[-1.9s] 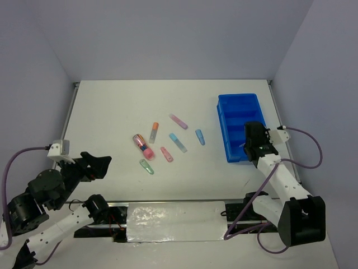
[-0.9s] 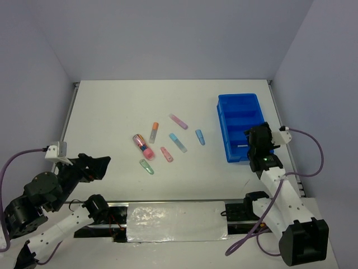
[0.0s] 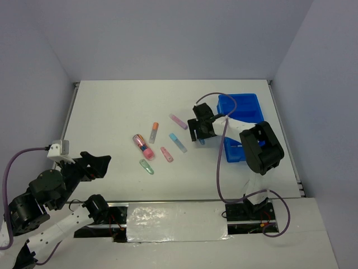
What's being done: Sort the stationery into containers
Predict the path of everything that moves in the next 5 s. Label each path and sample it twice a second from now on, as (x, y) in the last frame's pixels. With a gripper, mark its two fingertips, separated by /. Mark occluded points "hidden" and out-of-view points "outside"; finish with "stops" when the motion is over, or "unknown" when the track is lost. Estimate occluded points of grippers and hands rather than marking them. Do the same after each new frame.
small blue correction tape: (200, 137) (198, 140) (240, 119) hidden hidden hidden (239, 135) hidden hidden hidden hidden
small pink correction tape: (167, 154) (167, 154) (167, 154) (167, 154) (167, 154) (167, 154) (167, 154) (167, 154) (168, 154) (199, 147) (235, 139)
robot's right gripper: (194, 139)/(207, 137) (195, 138)/(199, 138) (243, 114)/(247, 117) (249, 130)/(252, 133) (244, 119)/(252, 129) (181, 126)/(192, 123) (170, 150)/(180, 143) (163, 161)/(170, 155) (166, 159)/(170, 156) (243, 131)/(245, 135) (247, 135)/(248, 139)

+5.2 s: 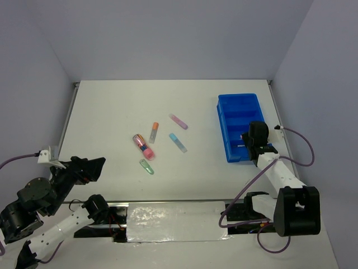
robot's right gripper: (246, 133)/(248, 137) (244, 127)/(248, 138) (207, 118)/(218, 123) (141, 177)/(152, 167) (143, 177)/(153, 166) (143, 171)/(144, 171) (157, 146)/(157, 146) (175, 139)/(182, 137) (142, 167)/(149, 160) (145, 172)/(149, 167) (152, 180)/(154, 177)

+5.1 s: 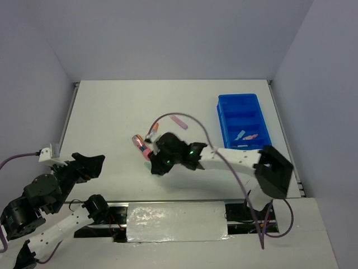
small green correction tape: (152, 168) (238, 136) (247, 134) hidden hidden (247, 134) hidden (247, 134) stops
blue-capped highlighter: hidden (178, 142) (178, 142) (178, 142) (178, 142) (179, 139) (212, 110) (245, 124) (244, 119) (238, 119) (237, 122)
robot's right gripper: (153, 171)/(156, 168) (244, 127)/(247, 130) (247, 126)/(253, 135) (215, 114)/(228, 118) (174, 145)/(186, 138) (173, 144)/(176, 142) (213, 107)/(216, 109) (248, 120)/(249, 124) (246, 117)/(247, 120) (242, 109)/(245, 117) (205, 99)/(214, 103)

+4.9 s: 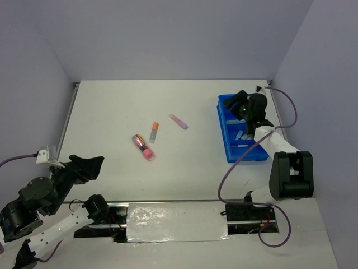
pink-purple highlighter: (178, 121) (178, 121) (178, 122) (199, 102) (241, 105) (249, 112) (243, 119) hidden hidden hidden hidden
robot's left gripper: (86, 159)/(102, 156) (88, 158)/(105, 156) (88, 158)/(105, 156) (88, 158)/(105, 156) (87, 158)/(104, 156) (87, 158)/(104, 156) (89, 158)/(106, 156) (104, 150)/(124, 148) (147, 118)/(165, 118) (147, 129)/(161, 130) (154, 133)/(158, 134)
robot's right gripper: (223, 102)/(230, 108) (171, 114)/(181, 109) (179, 128)/(182, 126) (191, 118)/(194, 118) (238, 112)/(240, 115) (245, 110)/(246, 114) (242, 113)/(244, 119) (237, 103)/(243, 111) (216, 134)/(227, 133) (218, 145)/(230, 143) (217, 146)/(229, 144)

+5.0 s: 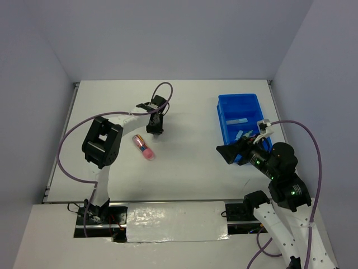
orange-capped highlighter: (156, 131) (182, 137) (193, 135) (203, 137) (239, 121) (248, 112) (245, 115) (242, 118) stops
pink-capped tube of crayons: (144, 147) (144, 147) (144, 147) (144, 147) (144, 147) (144, 147) (144, 147) (143, 146) (142, 145) (142, 145) (156, 140)
robot's left gripper: (154, 133)/(158, 134) (177, 140)/(182, 141) (190, 137)/(194, 139) (195, 140)/(198, 143) (165, 132)/(182, 136) (148, 141)/(165, 144) (141, 141)/(157, 140) (128, 146)/(145, 137) (132, 147)/(147, 138) (136, 147)/(144, 143) (150, 139)/(159, 135)
robot's right gripper: (217, 146)/(228, 144) (215, 136)/(226, 139) (205, 127)/(213, 131) (195, 133)/(196, 133) (245, 114)/(246, 117) (256, 105)/(257, 108) (249, 104)/(252, 114) (222, 89)/(235, 101) (186, 137)/(202, 137) (186, 145)/(202, 144) (172, 163)/(183, 158)

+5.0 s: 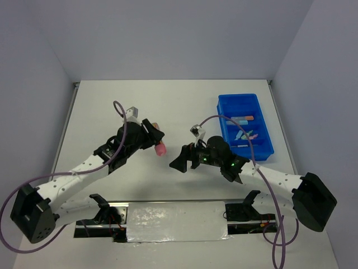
pink-capped tube of crayons: (158, 140) (163, 141) (164, 140) (180, 129) (236, 89) (239, 91) (241, 94) (242, 99) (237, 106) stops
robot's left gripper: (154, 137)/(162, 133) (163, 137)/(170, 136) (162, 137)/(169, 136) (110, 102)/(126, 91) (99, 153)/(118, 149) (90, 154)/(109, 148) (91, 154)/(110, 148) (91, 154)/(110, 149) (90, 154)/(109, 149) (78, 144)/(100, 136) (47, 152)/(70, 141)
robot's right gripper: (170, 164)/(180, 157) (160, 155)/(168, 147) (156, 151)/(161, 148) (175, 133)/(181, 134) (228, 85)/(231, 93) (230, 88)/(232, 97) (233, 91)/(235, 99) (236, 95)/(237, 104) (235, 91)/(238, 104) (239, 95)/(259, 102) (258, 148)/(280, 149)

